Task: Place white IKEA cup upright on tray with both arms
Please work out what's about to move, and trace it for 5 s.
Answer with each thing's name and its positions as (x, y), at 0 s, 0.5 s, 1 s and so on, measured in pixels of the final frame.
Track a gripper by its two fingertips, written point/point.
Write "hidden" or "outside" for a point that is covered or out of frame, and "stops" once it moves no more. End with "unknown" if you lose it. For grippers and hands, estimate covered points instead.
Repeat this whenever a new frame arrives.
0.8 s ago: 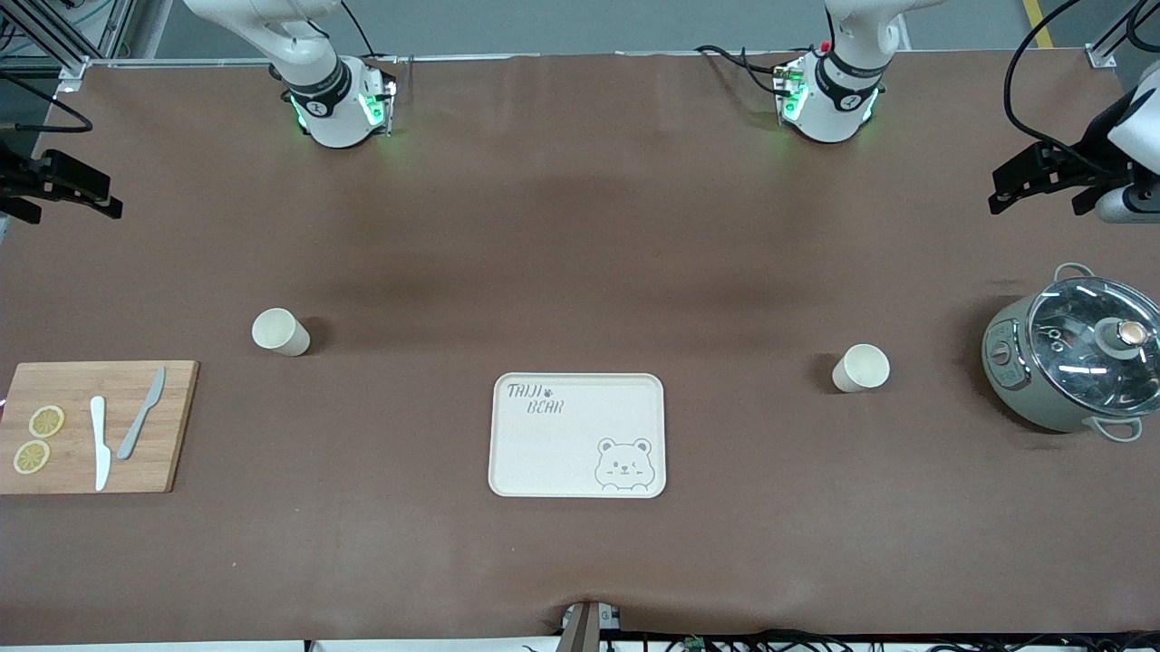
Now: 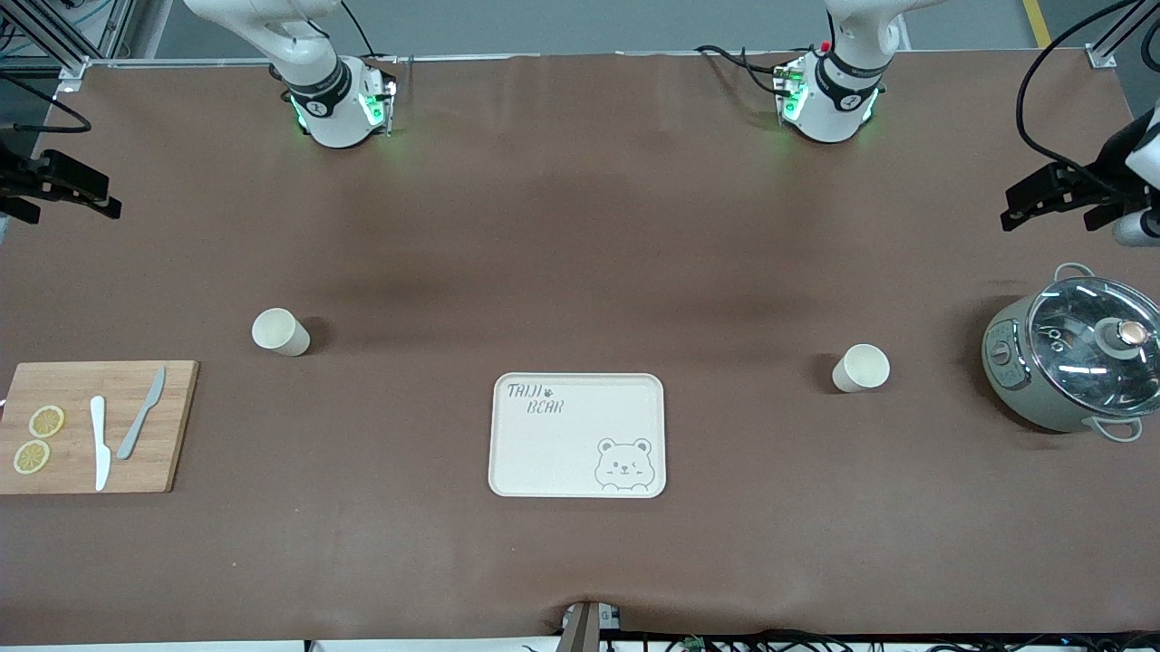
white cup: (279, 331) (279, 331) (279, 331) (279, 331) (279, 331) (279, 331) (279, 331) (280, 328) (287, 327) (320, 332) (378, 342)
white cup: (861, 368) (861, 368) (861, 368) (861, 368) (861, 368) (857, 371) (848, 378) (777, 391) (706, 404) (663, 408) (645, 407)
robot's left gripper: (1005, 224)/(1082, 224) (973, 278)/(1038, 274) (909, 331)/(964, 327) (877, 356)/(919, 354) (877, 366)/(898, 365) (880, 368)/(883, 368) (872, 380)/(874, 380) (816, 387)/(817, 387) (719, 398)/(720, 398) (673, 404)/(674, 403) (659, 403)/(661, 402)
robot's right gripper: (43, 217)/(118, 212) (29, 223)/(103, 220) (79, 268)/(145, 268) (123, 310)/(182, 311) (181, 315)/(231, 317) (228, 321)/(267, 324) (251, 328)/(268, 329) (264, 330)/(266, 330) (265, 322)/(267, 323) (301, 328)/(303, 328) (364, 334)/(366, 335)

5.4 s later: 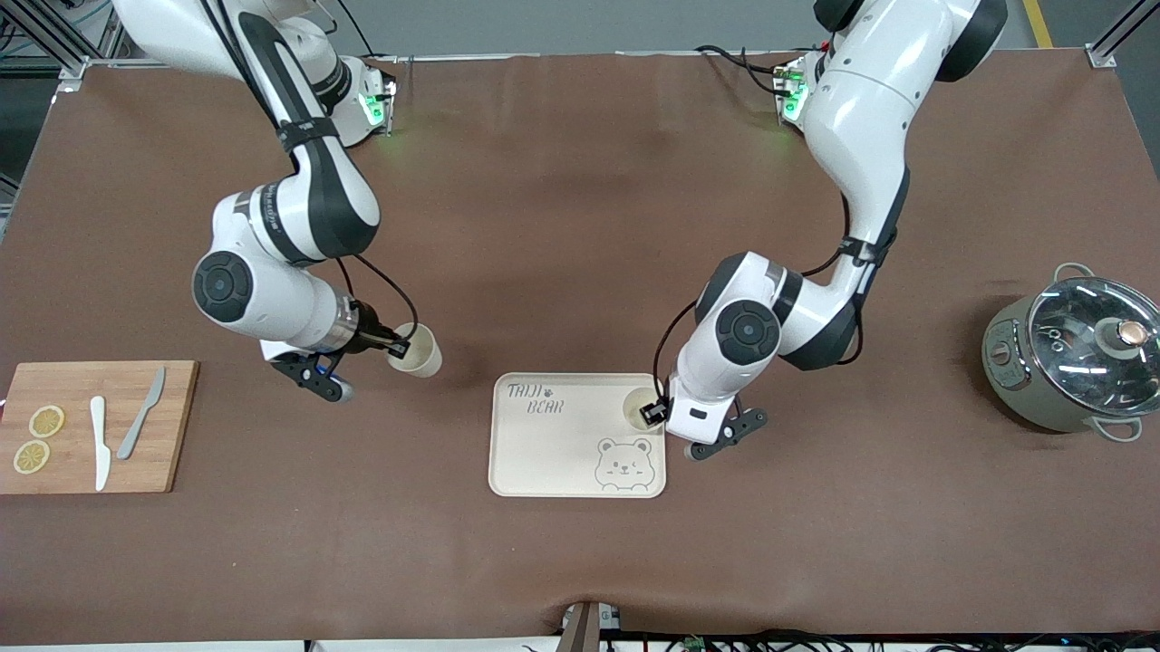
white cup: (415, 350) (484, 369) (514, 385) (521, 393) stops
robot's left gripper: (653, 418)/(678, 405) (724, 423)/(772, 392) (879, 403)/(935, 374) (972, 369)/(1032, 343) (1052, 314)/(1122, 294) (1040, 276)/(1111, 257) (1009, 259)/(1081, 245) stops
robot's right gripper: (398, 342)/(400, 342) (475, 360)/(477, 361) (504, 374)/(505, 376) (515, 388)/(517, 390) (505, 377)/(525, 395) (475, 358)/(516, 392) (368, 322)/(413, 363) (244, 311)/(304, 338) (166, 307)/(233, 322) (91, 270)/(160, 284) (69, 224)/(137, 228)

